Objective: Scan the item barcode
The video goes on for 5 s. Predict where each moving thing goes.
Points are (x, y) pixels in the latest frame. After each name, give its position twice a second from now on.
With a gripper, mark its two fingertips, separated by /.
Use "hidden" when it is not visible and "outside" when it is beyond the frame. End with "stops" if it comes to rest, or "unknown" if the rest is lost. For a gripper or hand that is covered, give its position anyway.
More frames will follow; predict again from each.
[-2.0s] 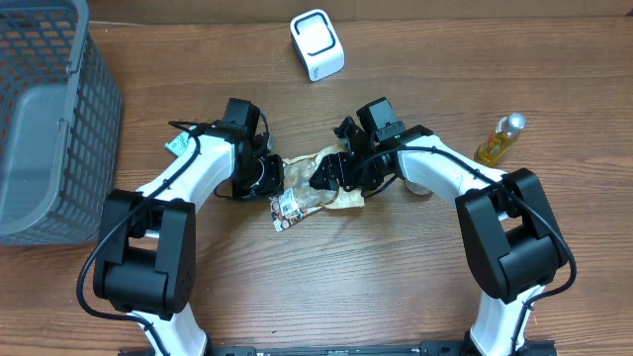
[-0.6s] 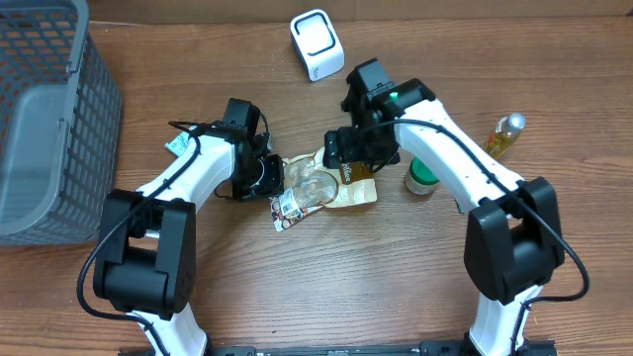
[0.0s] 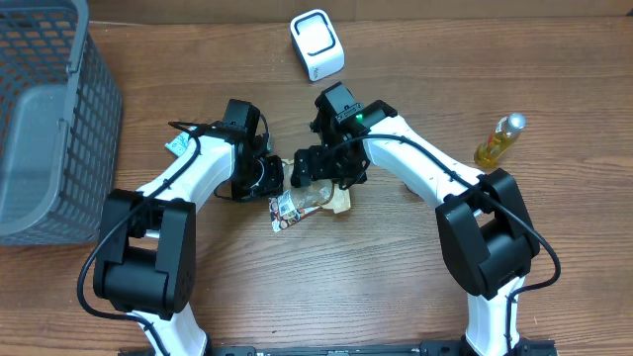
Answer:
beige and clear snack pouch: (310, 191) (304, 192) (301, 191) (297, 192) (291, 181) (267, 127) (265, 30) (288, 3) (289, 3) (290, 4) (298, 11)
robot's left gripper: (280, 193)/(280, 193) (278, 193)/(278, 193) (276, 193)/(276, 193) (273, 194)/(273, 194) (232, 134)/(241, 131) (187, 128)/(227, 109) stops
robot's right gripper: (294, 182)/(332, 182) (285, 176)/(311, 178) (288, 178)/(312, 180) (296, 184)/(308, 184) (296, 170)/(304, 167) (286, 116)/(292, 112) (295, 32)/(300, 26) outside (319, 1)/outside (317, 19)/(317, 19) (322, 16)/(324, 15)

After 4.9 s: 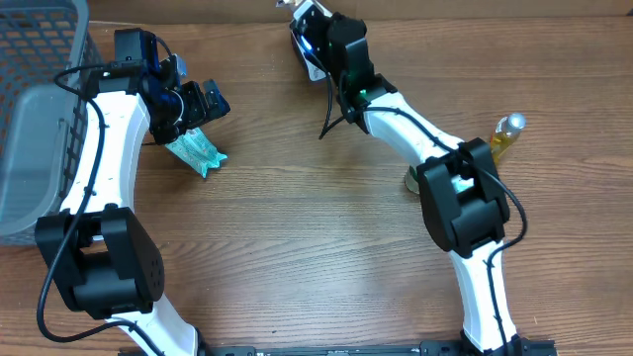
beige and clear snack pouch: (291, 2) (332, 84) (361, 175) (361, 188) (360, 187) (359, 187) (359, 188) (361, 193) (364, 195) (369, 198) (387, 208)
robot's right gripper: (320, 18)/(321, 16) (346, 74)/(349, 72) (366, 165)/(376, 161) (358, 147)/(401, 133) (337, 130)/(380, 126) (311, 140)/(317, 140) (315, 181)/(326, 179) (353, 195)/(368, 193) (337, 185)/(353, 183) (322, 171)/(332, 170) (340, 201)/(353, 201)

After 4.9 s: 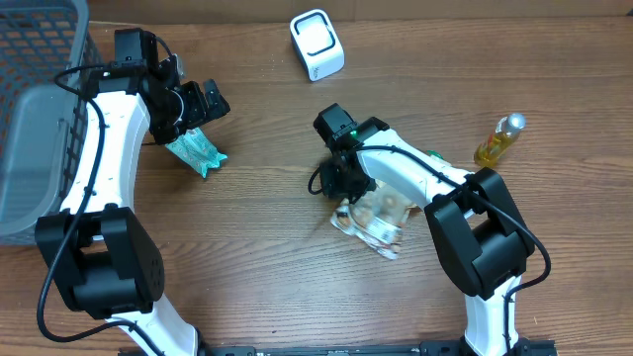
beige and clear snack pouch: (380, 207) (415, 212) stops
teal packet: (195, 150) (195, 150) (195, 150) (195, 150) (195, 150) (195, 150) (195, 150) (199, 151) (230, 162) (261, 173) (280, 181)
robot's left gripper: (187, 128)/(227, 109) (187, 128)/(227, 109) (187, 128)/(227, 109) (187, 128)/(227, 109) (192, 130)/(230, 109) (185, 129)/(207, 118) (183, 143)/(201, 133) (195, 159)/(198, 157) (254, 169)/(258, 168) (270, 176)/(274, 176) (277, 192)/(281, 192)
robot's right gripper: (334, 195)/(345, 195) (365, 191)/(381, 192) (334, 159)/(379, 163) stops

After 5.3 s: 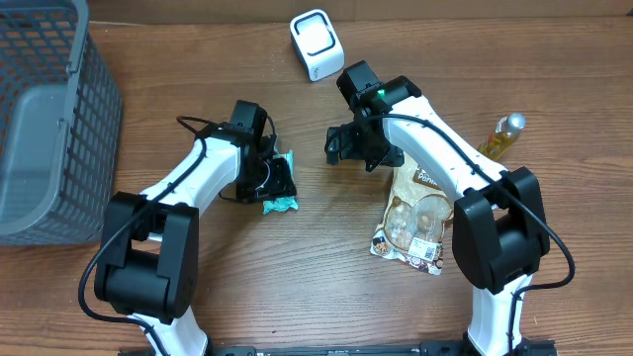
robot's left gripper: (274, 197)/(294, 193) (270, 196)/(293, 191) (264, 163)/(265, 163) (268, 206)/(275, 205) (266, 165)/(275, 164) (268, 184)/(273, 183) (270, 185)/(271, 185) (271, 171)/(273, 171) (266, 179)/(268, 178) stops
robot's right gripper: (334, 159)/(379, 163) (334, 159)/(379, 163) (334, 159)/(379, 163) (334, 159)/(379, 163) (334, 159)/(379, 163) (334, 159)/(379, 163) (325, 151)/(369, 156) (318, 154)/(361, 160) (308, 170)/(338, 178) (283, 190)/(301, 194) (294, 182)/(305, 186)

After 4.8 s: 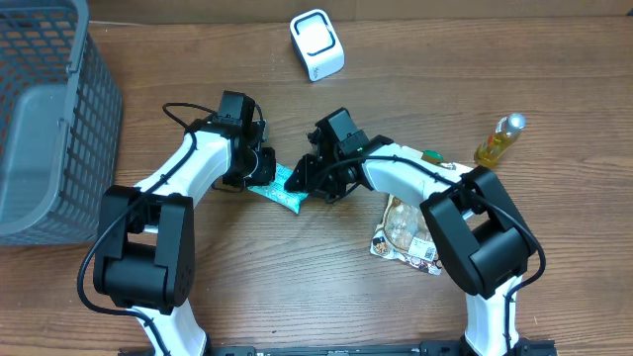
teal packet: (278, 186) (279, 186) (277, 187) (275, 188) (285, 160) (308, 87) hidden (342, 19) (349, 47) (361, 93) (373, 140)
robot's left gripper: (264, 179)/(269, 178) (264, 179)/(268, 178) (263, 178)/(270, 178) (262, 178)/(264, 178) (216, 146)/(245, 140) (204, 147)/(248, 139) stops
robot's right gripper: (289, 187)/(301, 191) (296, 182)/(305, 185) (293, 184)/(302, 188) (293, 190)/(295, 191) (296, 192)/(296, 192) (329, 109)/(329, 109) (347, 20)/(347, 20) (348, 21)/(348, 21) (342, 32)/(342, 32) (345, 31)/(345, 31) (385, 83)/(387, 82)

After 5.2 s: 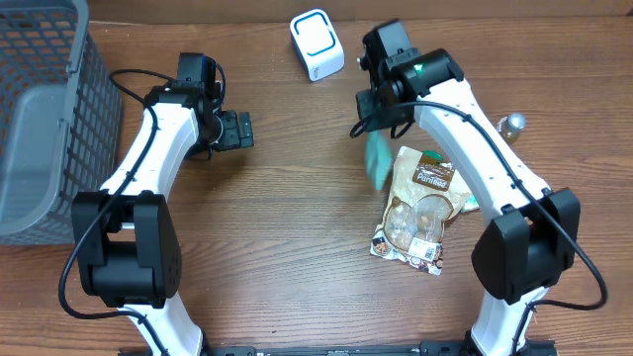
teal packet: (378, 158) (369, 176) (361, 193) (356, 204) stops
robot's left gripper: (203, 147)/(247, 139) (203, 147)/(247, 139) (203, 147)/(247, 139) (203, 147)/(247, 139) (203, 147)/(247, 139) (188, 120)/(237, 111) (119, 136)/(187, 124) (142, 165)/(202, 156) (142, 167)/(199, 167) (153, 190)/(206, 192) (160, 200)/(210, 196)
robot's right gripper: (371, 120)/(373, 120) (358, 134)/(376, 134) (343, 126)/(387, 125) (341, 121)/(386, 120) stops

